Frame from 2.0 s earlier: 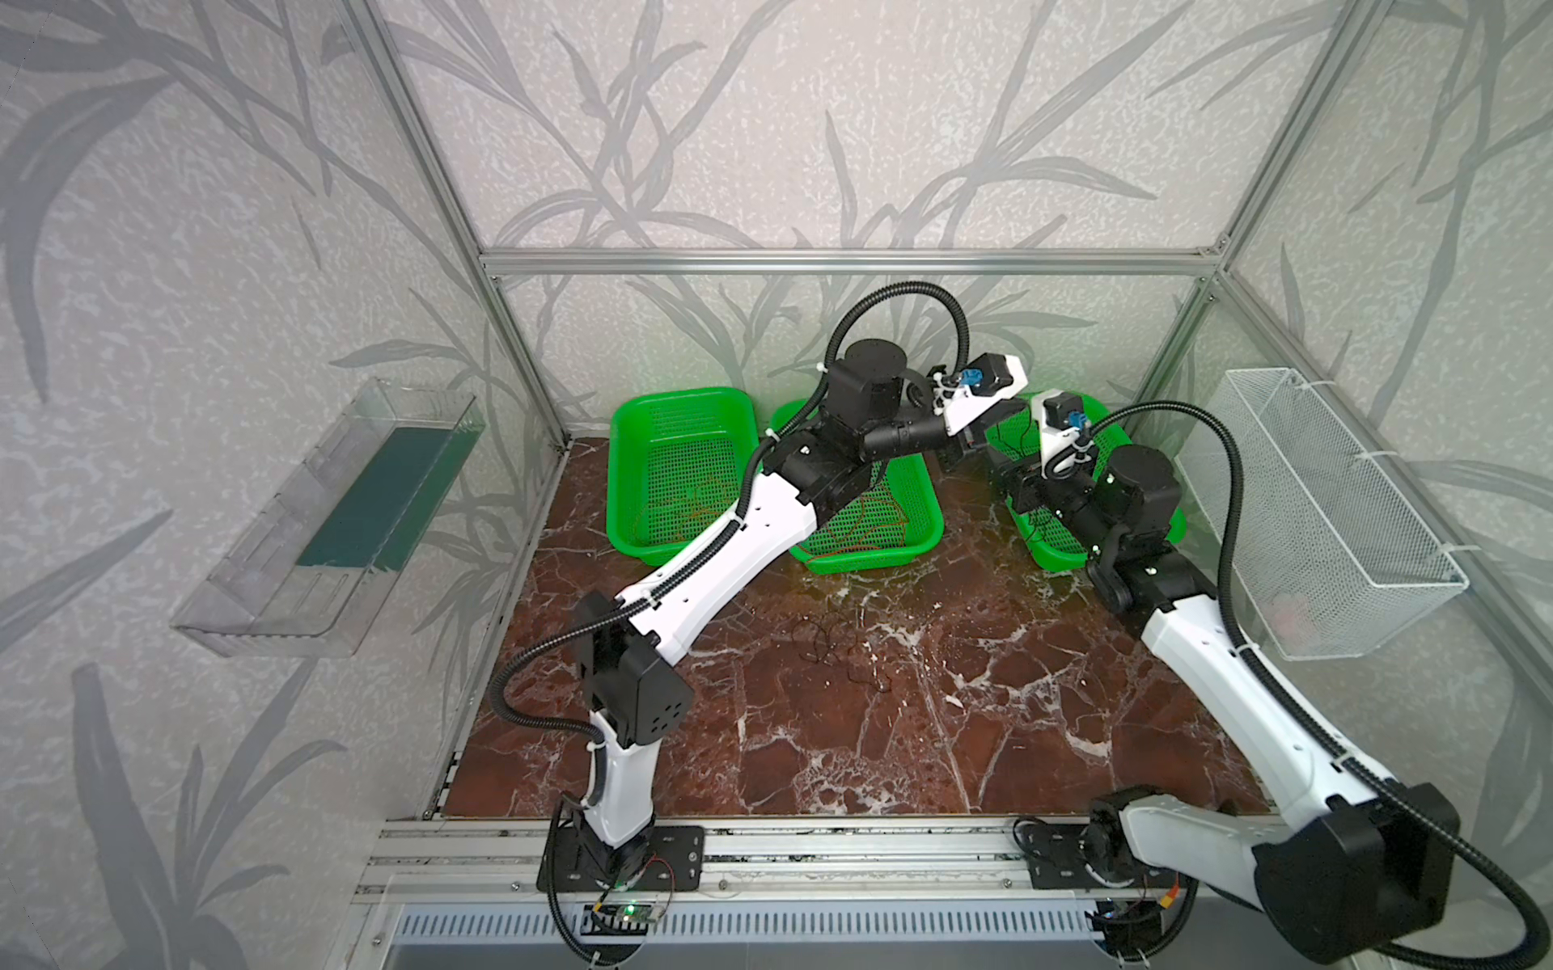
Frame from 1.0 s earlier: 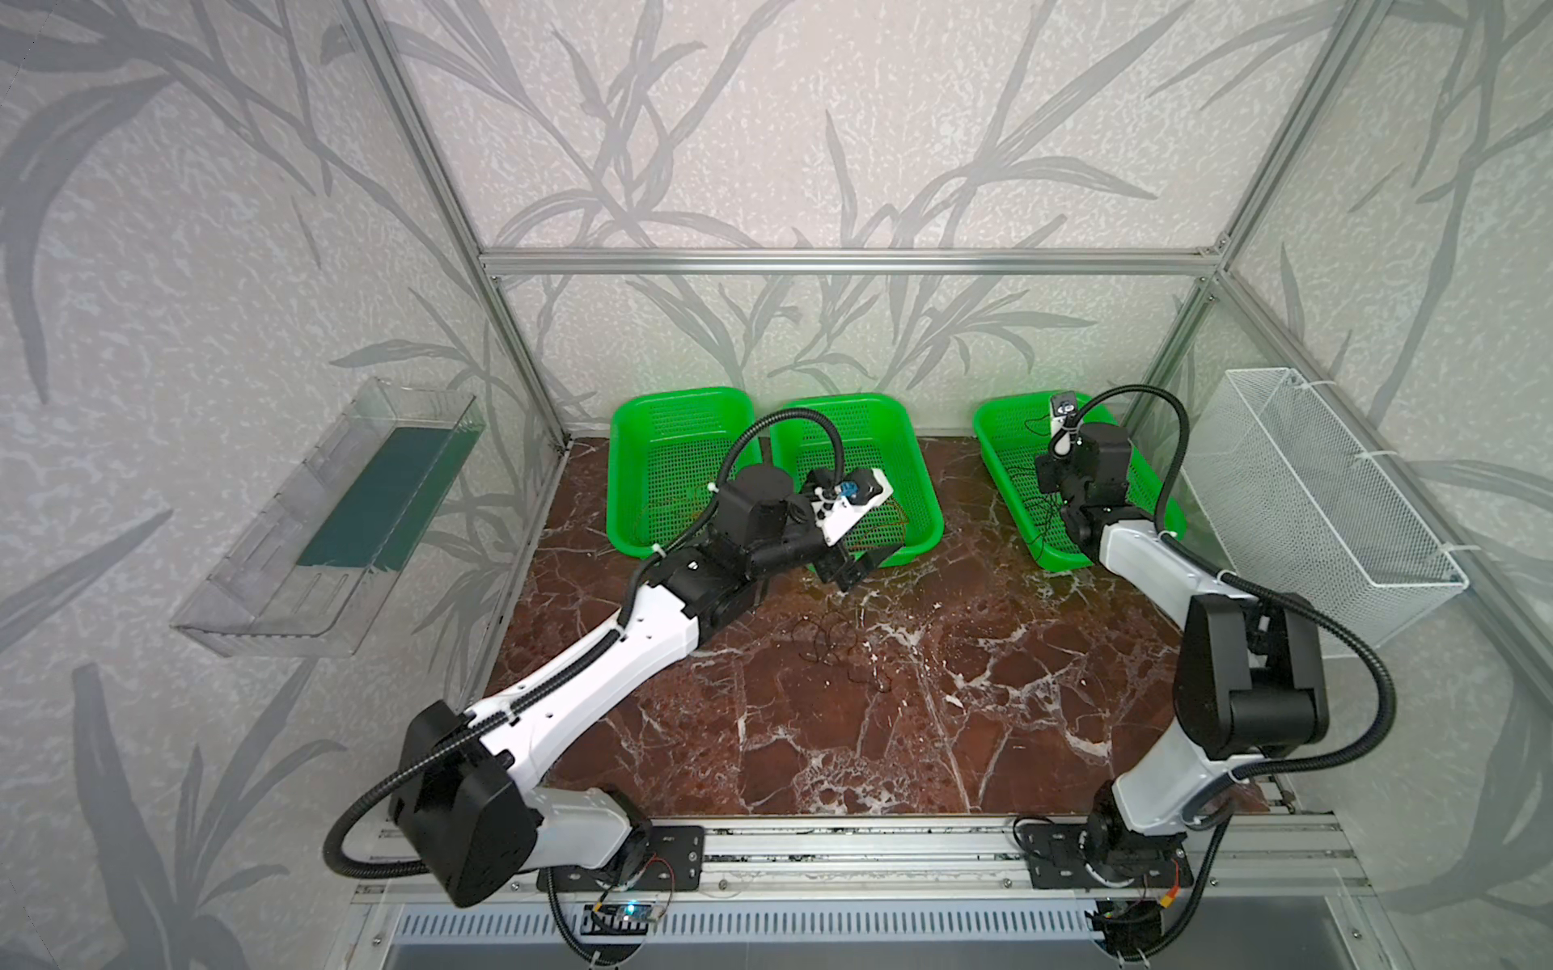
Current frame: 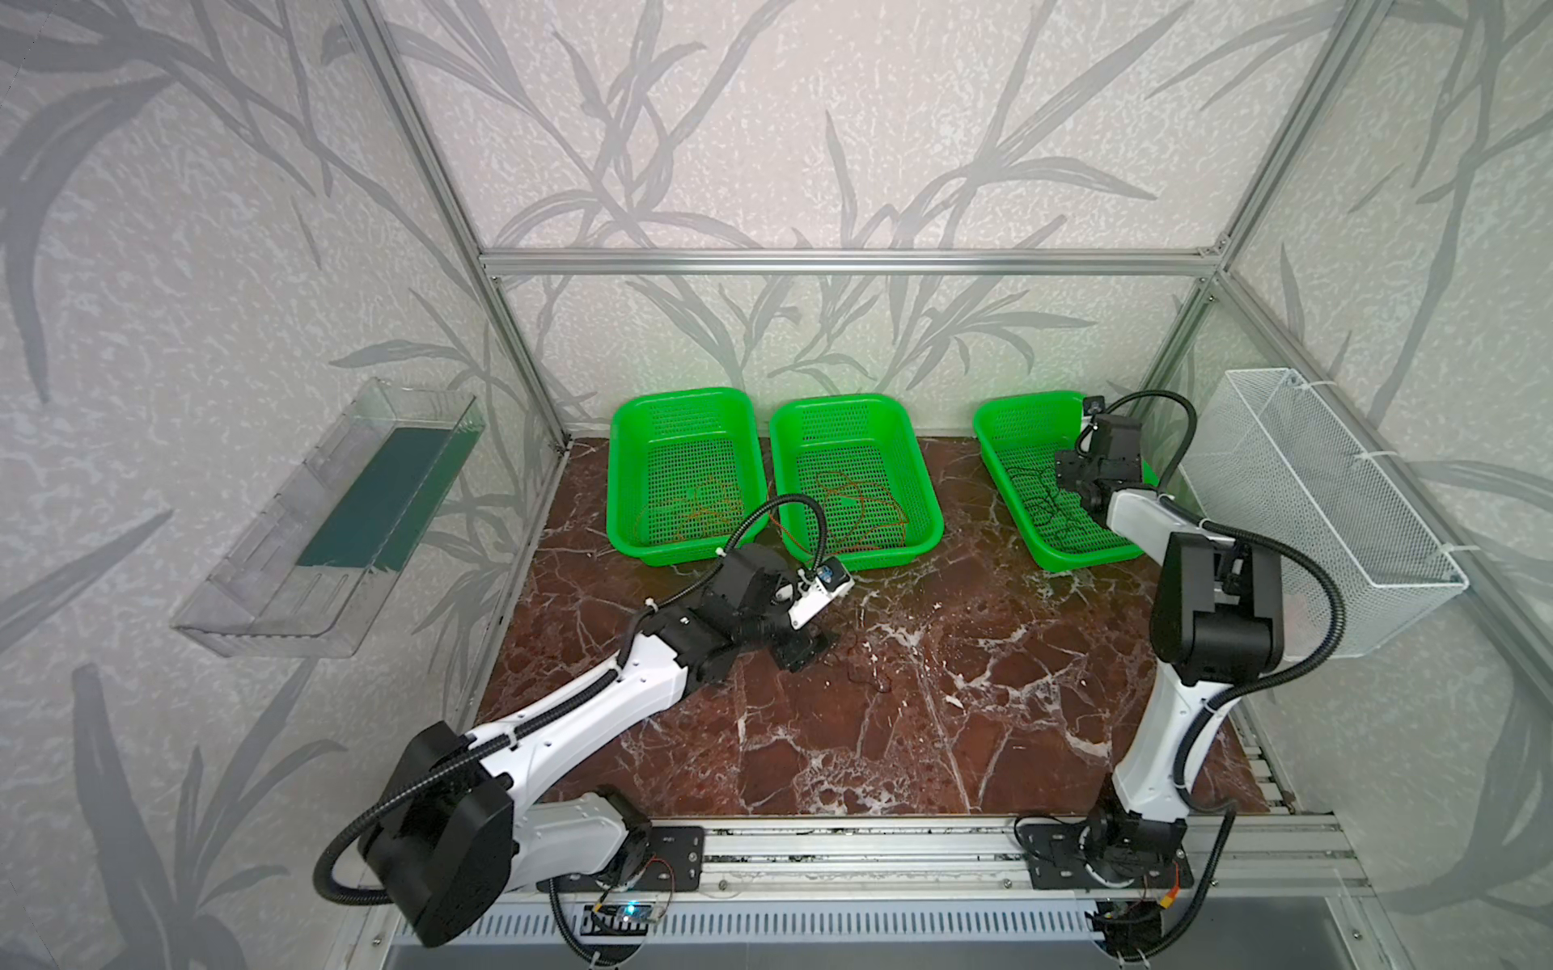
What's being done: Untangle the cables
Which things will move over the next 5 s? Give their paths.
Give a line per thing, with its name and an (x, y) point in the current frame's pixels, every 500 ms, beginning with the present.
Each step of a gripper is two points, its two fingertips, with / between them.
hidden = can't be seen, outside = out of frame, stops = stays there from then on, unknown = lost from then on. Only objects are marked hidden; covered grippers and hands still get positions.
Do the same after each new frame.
thin black cable: (840, 640) (840, 640) (840, 640) (840, 640) (840, 640) (846, 633) (863, 621) (871, 608) (886, 579) (924, 536) (947, 454)
left gripper: (832, 630)/(813, 657) (831, 634)/(811, 659) (803, 628)/(783, 652) (796, 624)/(777, 649) (790, 619)/(770, 646) (812, 616)/(788, 644) (889, 594)/(860, 624) (917, 568)/(894, 591) (958, 503)/(951, 510) (1019, 440)/(1014, 447) (1043, 318)/(1038, 325)
right gripper: (1056, 466)/(1068, 453) (1007, 531)/(1021, 517) (918, 620)/(935, 603) (896, 641)/(909, 625) (873, 663)/(883, 648) (892, 633)/(896, 626) (928, 593)/(930, 586) (933, 584)/(939, 575) (931, 594)/(949, 577) (898, 572)/(920, 554) (905, 605)/(926, 586)

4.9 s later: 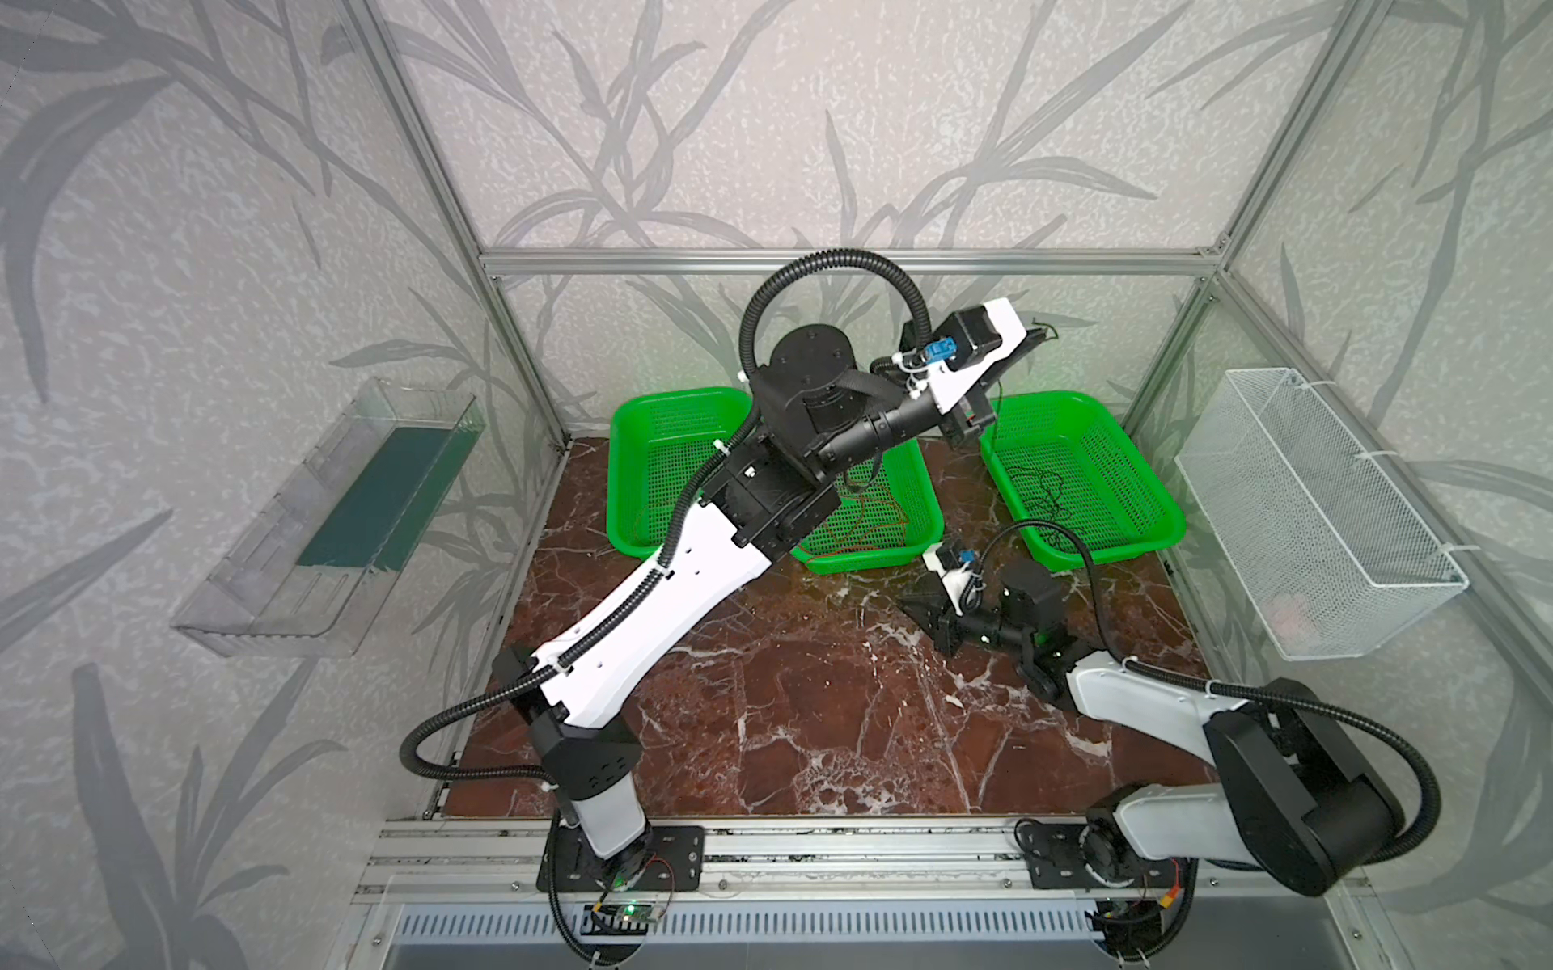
thin black cable: (951, 461) (921, 428) (869, 395) (900, 407) (954, 436) (947, 377) (944, 369) (992, 420) (1019, 466) (1024, 476) (1026, 481)
left gripper: (1048, 330)/(1043, 337) (1012, 271)/(1007, 278) (946, 213)/(941, 221) (941, 230)/(937, 238) (1024, 301)/(1019, 308) (992, 217)/(989, 227) (986, 208)/(983, 218) (1025, 295)/(1023, 302) (1039, 380)/(1037, 387) (1049, 401)/(1046, 408) (1052, 408)/(1048, 416)
right gripper: (898, 609)/(920, 589) (932, 599)/(951, 583) (959, 618)/(975, 604) (917, 558)/(927, 550) (903, 507)/(915, 502) (905, 580)/(919, 568) (941, 583)/(962, 569) (1039, 541)/(1056, 527) (1046, 511)/(1060, 496) (1042, 499)/(1054, 480) (1015, 485)/(1031, 470)

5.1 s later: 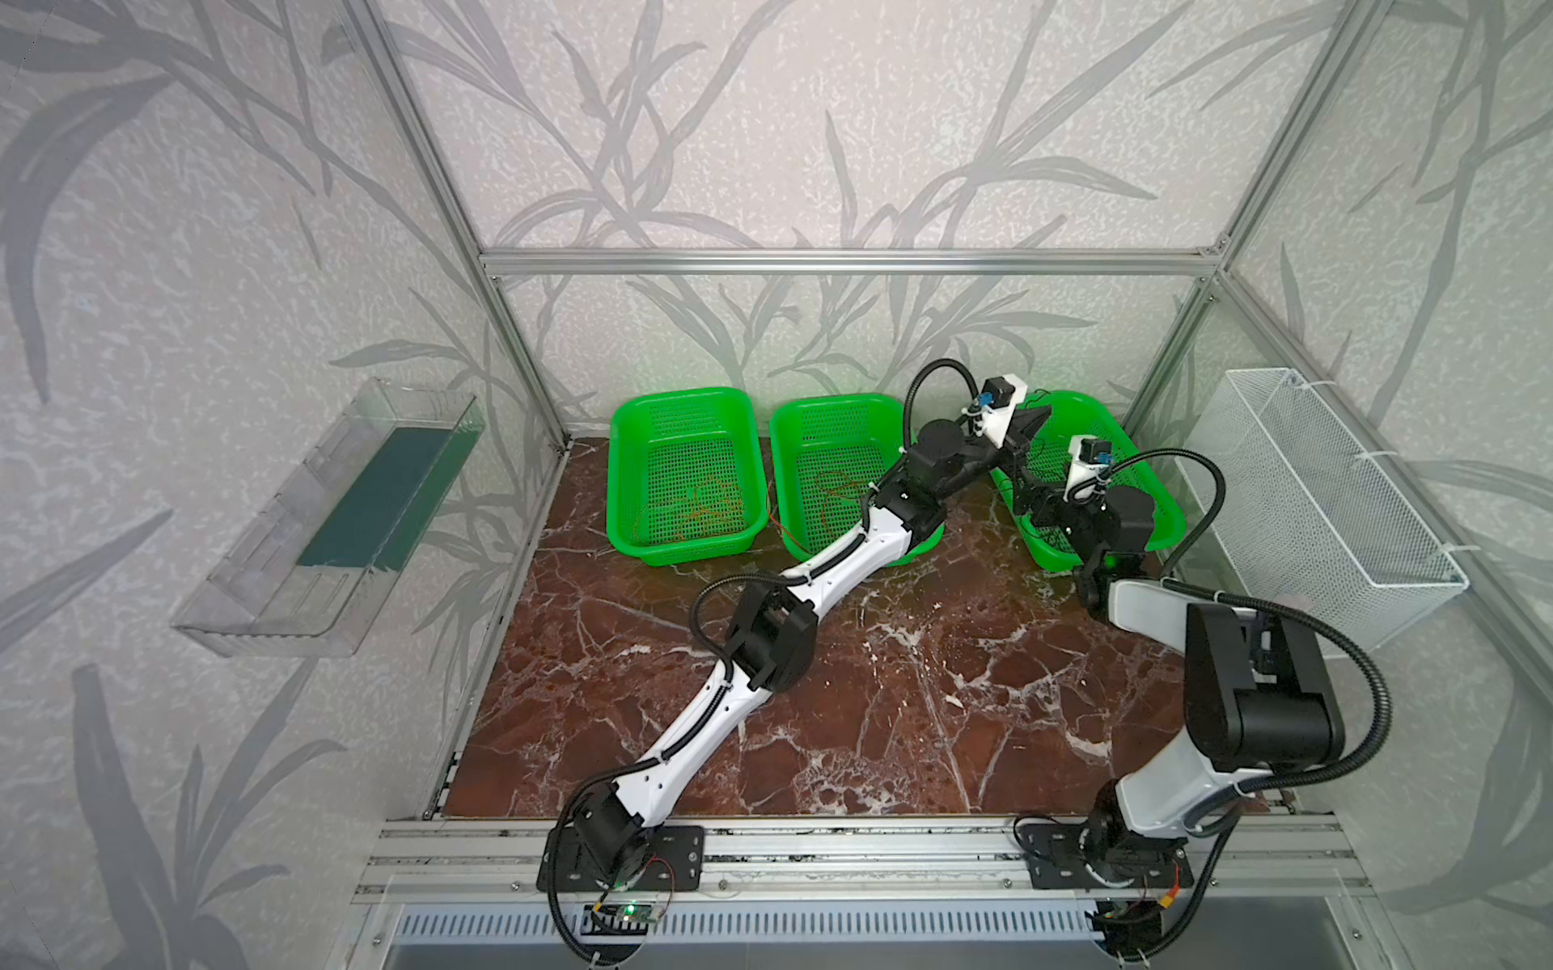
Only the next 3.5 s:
left gripper: (1053, 410)/(1048, 417) (1056, 434)/(1046, 468) (1024, 441)/(1000, 478) (944, 478)/(917, 521) (778, 552)/(766, 586) (710, 586)/(706, 615) (696, 580)/(694, 608) (689, 575)/(687, 601)
right gripper: (1009, 483)/(1026, 468) (1009, 468)/(1026, 451) (1051, 473)/(1060, 458) (1043, 487)/(1053, 468) (991, 580)/(1007, 563) (979, 605)/(994, 591) stops

